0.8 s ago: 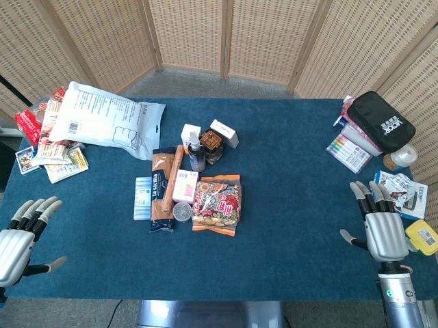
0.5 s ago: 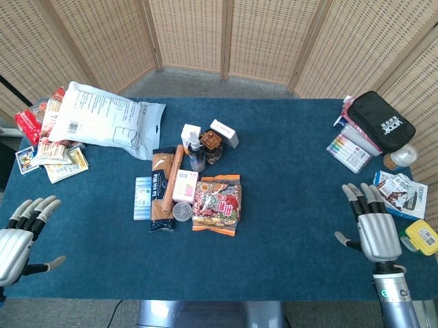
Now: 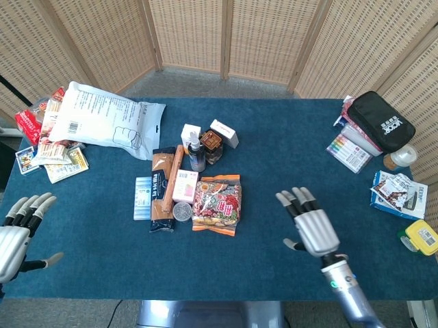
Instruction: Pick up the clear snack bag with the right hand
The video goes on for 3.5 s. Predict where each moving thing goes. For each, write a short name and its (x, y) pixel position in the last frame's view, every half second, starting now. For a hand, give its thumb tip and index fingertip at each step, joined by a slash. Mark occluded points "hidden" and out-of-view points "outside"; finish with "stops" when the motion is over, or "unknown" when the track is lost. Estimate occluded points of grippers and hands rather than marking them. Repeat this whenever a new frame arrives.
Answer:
clear snack bag with orange edges: (217, 204) (217, 204) (217, 204) (216, 203) (215, 203) (215, 206) (225, 191) (229, 171)
right robot hand: (285, 241)/(277, 195) (237, 243)/(222, 199) (220, 236)/(205, 195) (218, 228)/(205, 190) (218, 227)/(207, 192) (218, 228)/(209, 195) (228, 215)/(221, 180) (232, 200)/(225, 161)

